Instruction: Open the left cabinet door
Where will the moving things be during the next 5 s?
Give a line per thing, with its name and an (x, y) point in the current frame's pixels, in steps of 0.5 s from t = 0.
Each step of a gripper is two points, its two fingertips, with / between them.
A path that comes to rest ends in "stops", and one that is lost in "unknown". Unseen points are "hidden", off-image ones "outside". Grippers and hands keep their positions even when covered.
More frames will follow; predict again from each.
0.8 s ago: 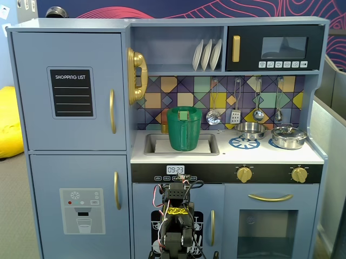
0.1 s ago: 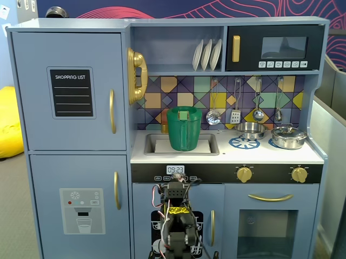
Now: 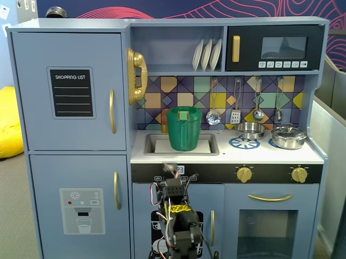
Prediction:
blue cabinet door with shopping list: (70, 92) (70, 92) (70, 92) (70, 92) (70, 92) (67, 94) (64, 97) (64, 97) (64, 97) (55, 100) (45, 103)
gripper: (174, 215)/(173, 215) (146, 151)/(138, 153) (132, 125)/(118, 128) (121, 118)/(106, 121) (113, 120)/(99, 127) (97, 117)/(84, 126) (100, 118)/(88, 126) (141, 118)/(130, 118) (136, 118)/(126, 117) (108, 115)/(99, 119) (91, 123)/(84, 128)

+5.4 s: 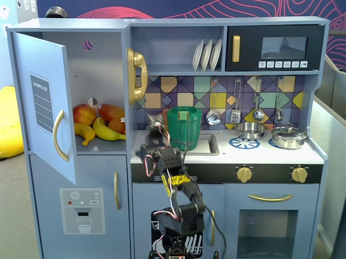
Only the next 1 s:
gripper: (148, 148)/(141, 149) (180, 212)/(177, 212) (183, 232)/(183, 232)

